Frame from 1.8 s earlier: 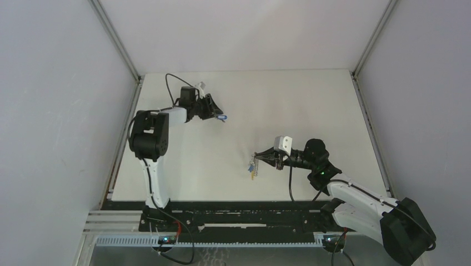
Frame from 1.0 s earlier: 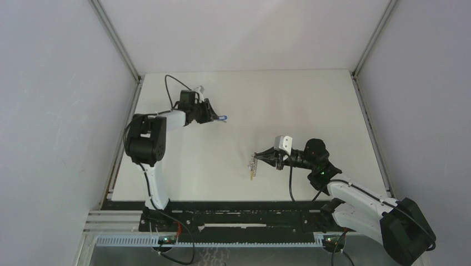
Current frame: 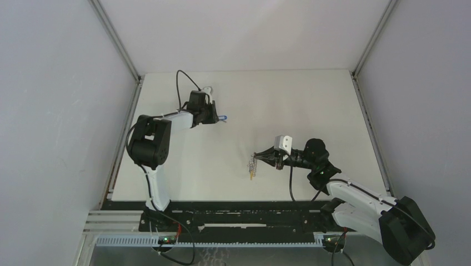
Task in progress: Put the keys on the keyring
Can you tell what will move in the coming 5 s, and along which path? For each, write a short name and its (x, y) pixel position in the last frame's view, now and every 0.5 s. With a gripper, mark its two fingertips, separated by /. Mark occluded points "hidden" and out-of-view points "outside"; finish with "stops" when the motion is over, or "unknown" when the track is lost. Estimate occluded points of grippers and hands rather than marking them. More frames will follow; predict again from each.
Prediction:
key with blue tag: (222, 118) (222, 118) (222, 118) (220, 120) (223, 123) (213, 136) (221, 151) hidden hidden (222, 172) (228, 170)
metal keyring with yellow and blue tags: (252, 166) (252, 166) (252, 166) (252, 166) (254, 166) (251, 162) (244, 160) (240, 165) (242, 169) (255, 172) (262, 165)
robot's left gripper: (215, 120)/(218, 120) (217, 120)/(220, 120) (217, 120)/(218, 120) (216, 123)/(216, 123) (220, 122)/(220, 122) (212, 133)/(212, 133) (217, 148)/(217, 148) (217, 150)/(217, 150) (222, 156)/(222, 156) (219, 167)/(219, 167) (221, 179)/(221, 179)
robot's right gripper: (254, 155)/(254, 154) (254, 155)/(254, 154) (254, 155)/(254, 155) (254, 155)/(254, 154) (255, 155)/(255, 154) (254, 150)/(254, 150) (246, 149)/(246, 149) (241, 155)/(241, 154) (243, 160)/(243, 159) (255, 165)/(255, 165) (267, 152)/(267, 151)

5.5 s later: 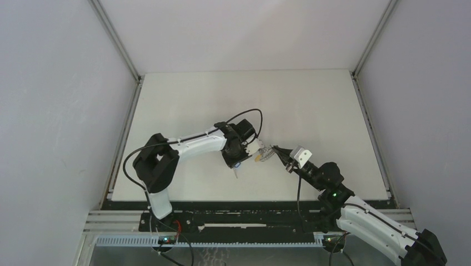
key with blue tag: (236, 168) (223, 174) (224, 178) (235, 170) stops
robot's left gripper: (232, 167)/(232, 167) (216, 172)/(216, 172) (220, 174)/(220, 174) (233, 165)/(233, 165) (238, 161)/(238, 162) (235, 157)/(238, 160) (238, 158)/(241, 161) (238, 159)/(240, 161) stops

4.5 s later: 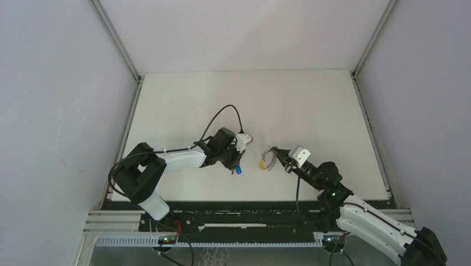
key with blue tag: (236, 170) (236, 170) (235, 170) (235, 169) (234, 167) (230, 159) hidden hidden hidden hidden hidden
metal keyring with yellow and blue tags: (268, 159) (268, 159) (267, 158) (266, 156) (266, 157) (259, 164) (250, 173) (244, 177) (237, 171) stops
robot's left gripper: (237, 162)/(238, 164) (237, 162)/(237, 163) (235, 164)/(235, 165) (235, 164)/(235, 164) (235, 162)/(235, 162) (229, 157)/(229, 157) (221, 154)/(221, 154) (223, 161)/(223, 161) stops
robot's right gripper: (271, 148)/(271, 148) (271, 148)/(271, 148) (270, 149)/(271, 148) (270, 149)/(271, 148) (269, 150)/(269, 150) (262, 156)/(262, 156) (252, 163)/(253, 162) (243, 168)/(243, 168) (236, 163)/(236, 163) (233, 165)/(233, 165) (232, 163)/(232, 162)

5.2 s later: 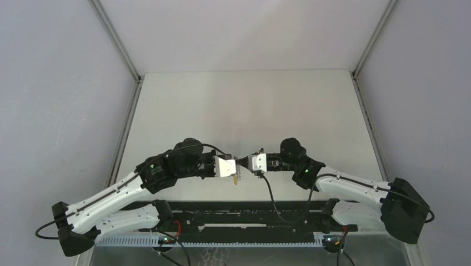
key with blue tag: hidden hidden (238, 174) (247, 172) stops
metal keyring with yellow and blue tags: (237, 170) (252, 164) (267, 160) (269, 160) (268, 162) (266, 164) (259, 170) (252, 174) stops
robot's left gripper: (225, 163)/(225, 163) (227, 170)/(227, 170) (237, 172)/(237, 172) (244, 165)/(244, 165) (246, 159)/(248, 162) (233, 153)/(239, 159) (238, 144)/(243, 155) (244, 154)/(245, 163) (247, 159)/(247, 164) (247, 162)/(247, 165) (246, 165)/(246, 167)
robot's right gripper: (233, 162)/(233, 162) (254, 158)/(254, 157) (272, 152)/(272, 151) (275, 152)/(275, 151) (274, 153)/(274, 153) (270, 157)/(270, 156) (262, 157)/(262, 157) (253, 163)/(254, 163) (249, 162)/(249, 162) (247, 164)/(247, 164) (245, 166)/(245, 166)

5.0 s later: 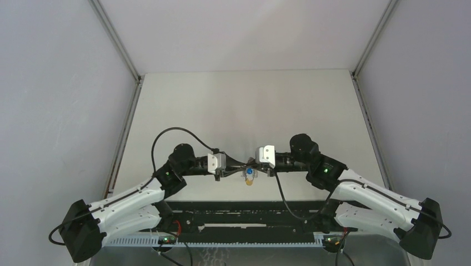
metal keyring with yellow and blue tags: (249, 172) (249, 175) (249, 174) (230, 162) (206, 158) (193, 156) stops
robot's left gripper: (246, 165)/(246, 167) (245, 168)/(245, 168) (244, 166)/(244, 166) (228, 157)/(228, 157) (201, 150)/(201, 150) (189, 150)/(189, 150) stops
robot's right gripper: (244, 166)/(244, 166) (243, 168)/(243, 167) (243, 166)/(243, 165) (250, 157)/(252, 151) (250, 161)/(255, 157) (241, 157)/(248, 155) (239, 162)/(246, 160) (243, 163)/(247, 162) (244, 163)/(246, 163) (243, 163)/(243, 163) (245, 172)/(246, 172)

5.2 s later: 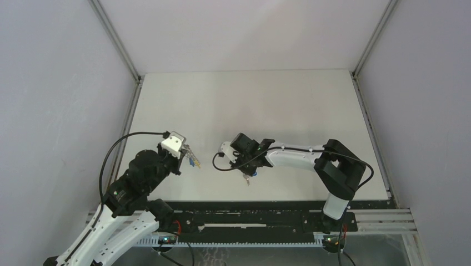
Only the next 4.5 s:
key with blue tag: (250, 176) (249, 177) (248, 177) (248, 177) (247, 177) (248, 177) (246, 167) (250, 166) (253, 168) (249, 170)
metal keyring with yellow and blue tags: (191, 157) (191, 157) (191, 157) (191, 156) (191, 156) (191, 156) (193, 156) (208, 161) (223, 167) (228, 168)
robot's left gripper: (186, 150)/(186, 150) (186, 150)/(186, 150) (186, 150)/(186, 150) (185, 150)/(185, 150) (185, 150)/(185, 150) (185, 150)/(185, 150) (187, 150)/(187, 150) (205, 157)/(205, 157) (222, 160)/(222, 160) (225, 160)/(225, 160)

